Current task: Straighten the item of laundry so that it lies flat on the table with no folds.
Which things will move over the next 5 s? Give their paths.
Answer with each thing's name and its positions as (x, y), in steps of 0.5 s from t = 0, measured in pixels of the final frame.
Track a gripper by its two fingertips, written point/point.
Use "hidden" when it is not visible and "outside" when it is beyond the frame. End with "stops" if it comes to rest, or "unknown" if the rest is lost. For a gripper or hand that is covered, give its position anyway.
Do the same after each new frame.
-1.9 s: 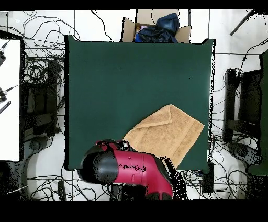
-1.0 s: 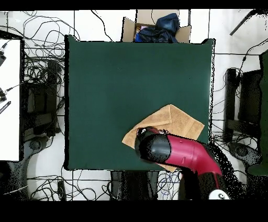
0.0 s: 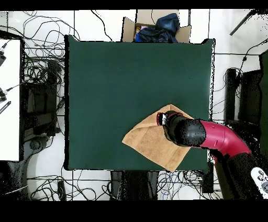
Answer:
robot gripper: (161, 118)/(173, 119) (160, 110)/(172, 110) (162, 105)/(173, 103) (162, 103)/(173, 101) (160, 106)/(171, 104) (160, 112)/(170, 110) (162, 115)/(173, 114) (164, 119)/(175, 117) (165, 121)/(175, 119) stops

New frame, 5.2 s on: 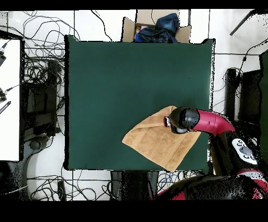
tan towel: (165, 137) (165, 137) (165, 137) (165, 137) (163, 136) (161, 135) (160, 134) (160, 134) stops
robot gripper: (165, 122)/(175, 121) (165, 122)/(174, 122) (168, 122)/(171, 122) (167, 122)/(170, 122) (161, 120)/(164, 120) (155, 118)/(157, 118) (149, 116)/(151, 117) (147, 114)/(149, 115) (144, 104)/(147, 104) (140, 96)/(147, 97) (136, 95)/(146, 97)

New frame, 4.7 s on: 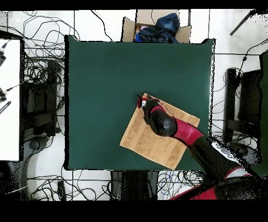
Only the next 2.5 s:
robot gripper: (138, 94)/(148, 96) (135, 96)/(145, 97) (135, 97)/(145, 97) (137, 102)/(148, 102) (140, 115)/(151, 114) (142, 121)/(153, 119)

